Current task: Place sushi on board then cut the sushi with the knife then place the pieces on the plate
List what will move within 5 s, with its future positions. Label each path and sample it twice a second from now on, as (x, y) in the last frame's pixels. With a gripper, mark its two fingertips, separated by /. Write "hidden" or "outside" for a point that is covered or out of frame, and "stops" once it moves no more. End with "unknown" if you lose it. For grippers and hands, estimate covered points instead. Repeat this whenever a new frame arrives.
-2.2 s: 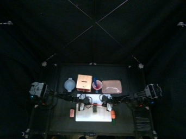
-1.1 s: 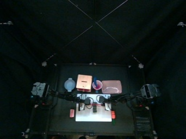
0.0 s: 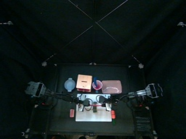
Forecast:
red toy knife: (97, 106) (97, 107) (97, 107) (97, 107) (97, 107) (97, 107) (97, 108) (97, 109) (97, 110) (97, 111) (97, 112)
left gripper: (90, 106)/(90, 105) (90, 108)/(90, 107) (91, 108)/(91, 107) (91, 108)/(91, 107) (91, 108)/(91, 107) (91, 108)/(91, 107) (91, 108)/(91, 107) (91, 109)/(91, 108) (91, 110)/(91, 109) (91, 111)/(91, 110) (91, 112)/(91, 111)
right gripper: (102, 107)/(102, 105) (102, 108)/(102, 107) (102, 108)/(102, 107) (101, 108)/(101, 107) (101, 108)/(101, 107) (101, 108)/(101, 107) (102, 109)/(102, 107) (102, 109)/(102, 108) (102, 110)/(102, 109) (101, 112)/(101, 110) (101, 113)/(101, 112)

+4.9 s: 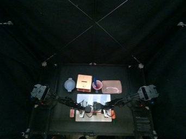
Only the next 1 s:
red toy knife: (97, 113) (98, 112) (101, 109)
right gripper: (101, 113)/(101, 112) (102, 113)/(102, 111) (106, 110)/(106, 108)

